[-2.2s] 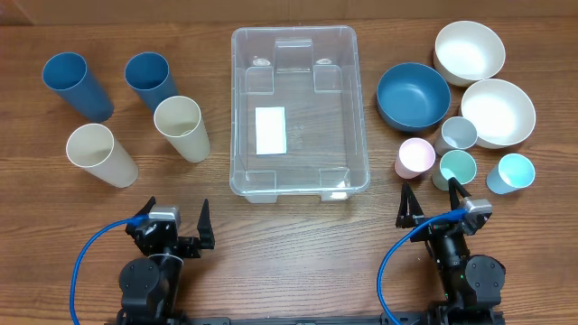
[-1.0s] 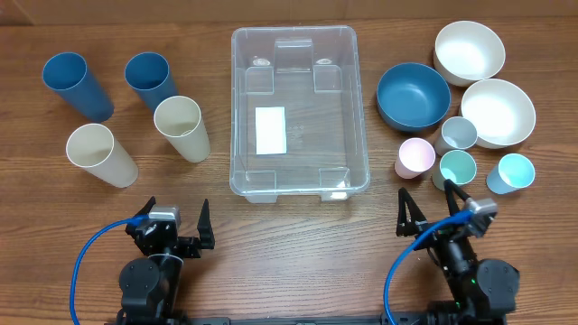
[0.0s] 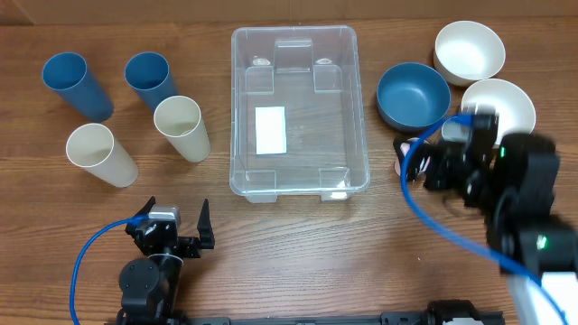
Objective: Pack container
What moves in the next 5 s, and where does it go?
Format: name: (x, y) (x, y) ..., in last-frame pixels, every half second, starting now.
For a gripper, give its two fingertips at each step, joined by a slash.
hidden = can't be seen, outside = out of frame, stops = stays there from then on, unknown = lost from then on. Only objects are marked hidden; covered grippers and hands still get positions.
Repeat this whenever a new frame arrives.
blue bowl: (413, 97) (413, 97) (413, 97) (413, 97) (413, 97) (409, 96) (405, 96) (403, 69) (406, 31) (293, 60) (291, 79)
robot's right gripper: (395, 141)/(437, 142) (393, 101)/(436, 109) (406, 73)/(452, 82) (414, 71)/(455, 84) (416, 73)/(458, 83) (421, 83)/(460, 93) (433, 92)/(440, 94) (433, 91)/(433, 91) (444, 36)/(444, 36) (334, 60)/(334, 60) (325, 71)/(325, 71)

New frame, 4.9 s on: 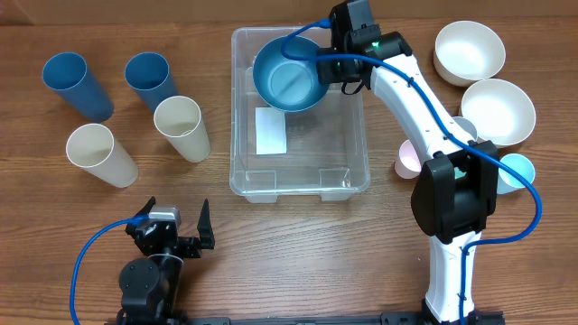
blue bowl: (291, 74) (292, 93) stops
white bowl: (469, 53) (469, 53) (469, 53) (469, 53) (471, 55) (429, 36) (369, 33) (307, 76) (294, 85) stops
robot's right gripper: (327, 68)/(327, 68) (312, 77)/(333, 75) outside/(446, 7) (481, 51)/(502, 64) (498, 71)/(508, 78) (512, 40)/(512, 40) (380, 41)/(380, 41) (333, 79)/(333, 79) (320, 79)/(341, 79) (331, 83)/(331, 83) (338, 77)/(338, 77)

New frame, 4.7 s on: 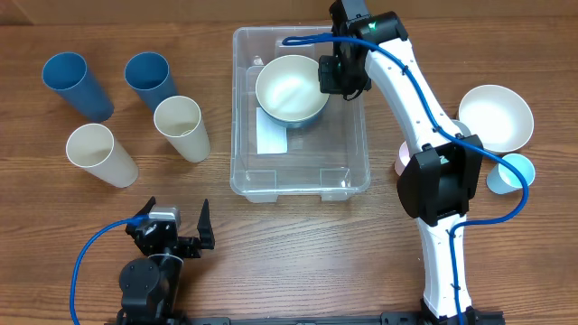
white bowl: (495, 119) (495, 119) (495, 119) (495, 119) (489, 108) (433, 52) (384, 37) (346, 58) (308, 78) (293, 86) (293, 86)
robot's right gripper: (331, 90)/(331, 90) (400, 55)/(413, 59) (558, 116)/(573, 133) (520, 127)/(536, 139) (513, 130)/(514, 130) (492, 47)/(492, 47) (351, 55)/(351, 55) (330, 75)/(330, 75) (319, 80)/(345, 80) (405, 49)/(447, 57) (455, 117)/(485, 133)

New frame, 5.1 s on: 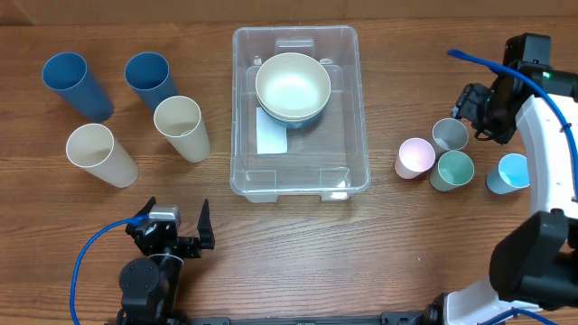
small grey cup: (449, 137) (449, 137) (447, 124) (367, 110) (319, 119) (305, 135) (299, 139) stops
small pink cup: (415, 158) (415, 158) (415, 158) (415, 158) (415, 158) (415, 158) (415, 158) (415, 158) (410, 152) (403, 141) (394, 102)
robot's right gripper: (456, 114)/(483, 129) (453, 139)/(474, 151) (464, 134)/(464, 134) (400, 75)/(400, 75) (337, 124)/(338, 124) (315, 134)/(323, 133) (312, 122)/(328, 119) (413, 104)/(434, 110) (419, 141)/(436, 147) (423, 148)/(423, 148) (435, 94)/(435, 94)

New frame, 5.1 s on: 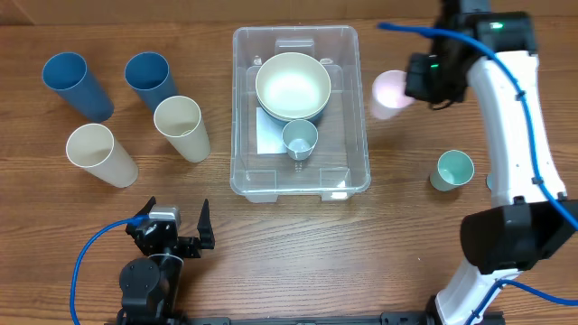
small pink cup: (392, 94) (344, 115) (296, 135) stops
small green cup: (452, 171) hidden hidden (452, 171) (452, 171) (442, 168) (429, 101) (329, 114) (301, 131) stops
robot's right gripper: (409, 95)/(409, 95) (332, 106)/(332, 106) (313, 129)/(333, 126) (378, 114)/(406, 117) (459, 147)/(482, 161) (455, 180)/(457, 181) (457, 114)/(458, 114) (330, 108)/(330, 108) (309, 131)/(338, 125) (480, 111)/(510, 132) (493, 147)/(517, 167)

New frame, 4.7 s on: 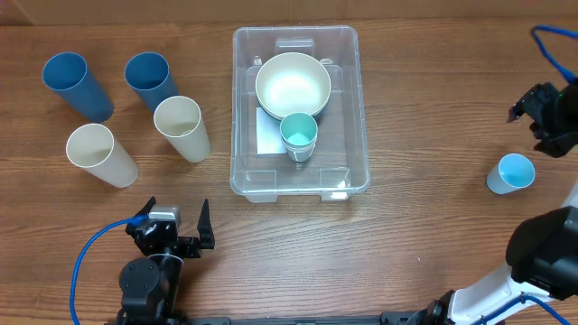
small light blue cup: (511, 173) (510, 176) (441, 141) (365, 108) (335, 117) (305, 126) (299, 128) stops
robot's left gripper: (158, 201)/(206, 202) (158, 201)/(206, 202) (158, 201)/(206, 202) (158, 201)/(206, 202) (158, 201)/(206, 202) (158, 201)/(206, 202) (158, 201)/(206, 202) (184, 187)/(228, 201) (189, 118)/(233, 109) (170, 129)/(216, 126) (196, 136)/(196, 136)
robot's right gripper: (512, 119)/(538, 144) (486, 161)/(502, 175) (494, 105)/(494, 105) (331, 113)/(332, 113) (296, 129)/(296, 129) (281, 135)/(316, 124) (520, 55)/(554, 93) (553, 72)/outside stops

